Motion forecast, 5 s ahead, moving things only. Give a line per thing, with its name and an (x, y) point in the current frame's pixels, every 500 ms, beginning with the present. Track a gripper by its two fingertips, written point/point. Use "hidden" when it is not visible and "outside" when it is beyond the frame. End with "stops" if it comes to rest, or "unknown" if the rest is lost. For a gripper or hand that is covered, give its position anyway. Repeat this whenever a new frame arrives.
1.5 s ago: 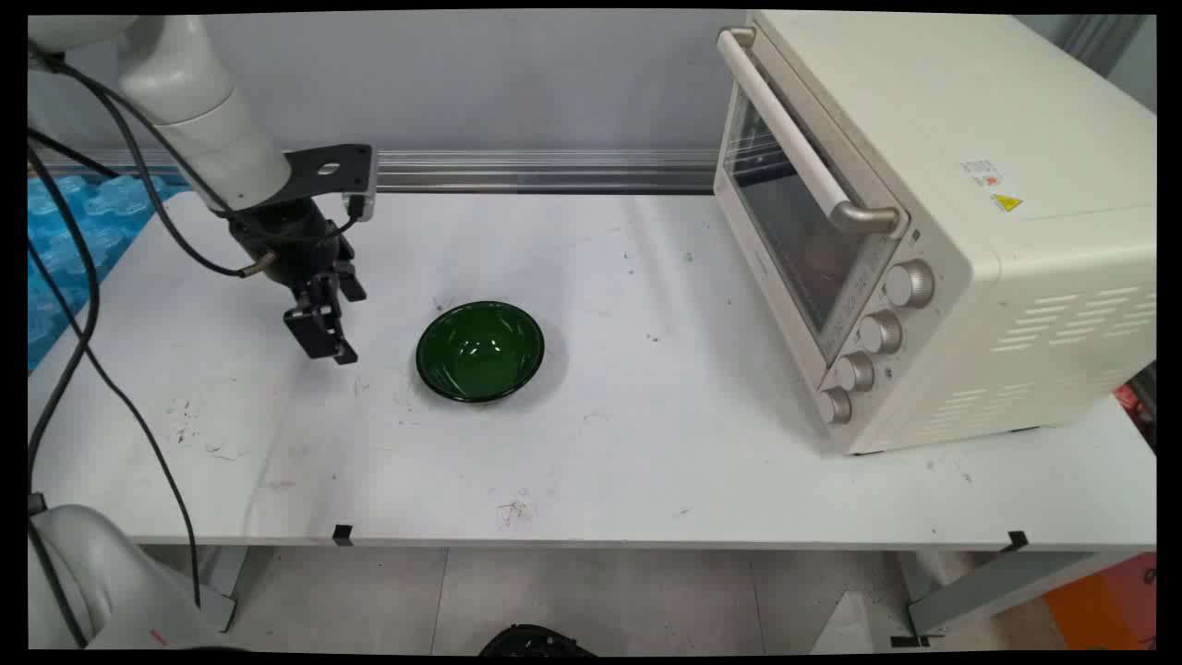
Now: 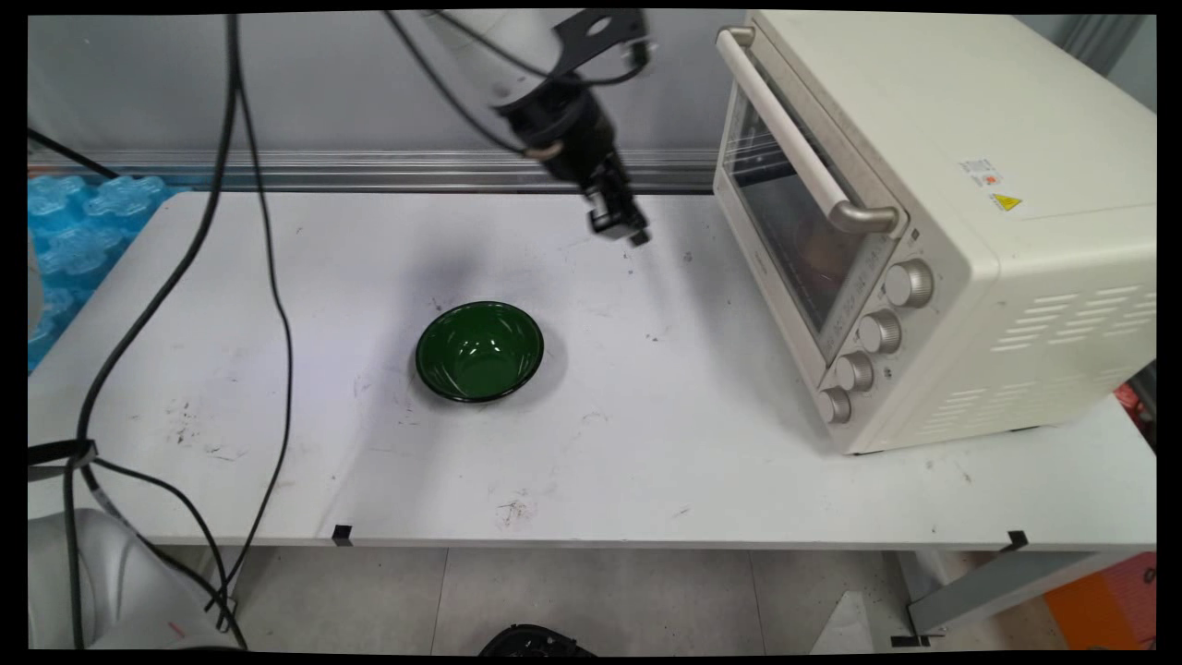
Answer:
oven door: (805, 199) (805, 199) (805, 199) (805, 199) (805, 199) (805, 200) (803, 201) (796, 204) (771, 218) (746, 232) (728, 242)
robot gripper: (641, 242)/(643, 227) (706, 206)/(704, 194) (767, 170)/(762, 160) (805, 147)/(800, 138) (822, 138)/(816, 129) (836, 130)/(830, 121) (827, 141)/(822, 132) (811, 154)/(806, 145) (766, 178)/(762, 168) (722, 202)/(719, 190) (689, 220)/(687, 207)

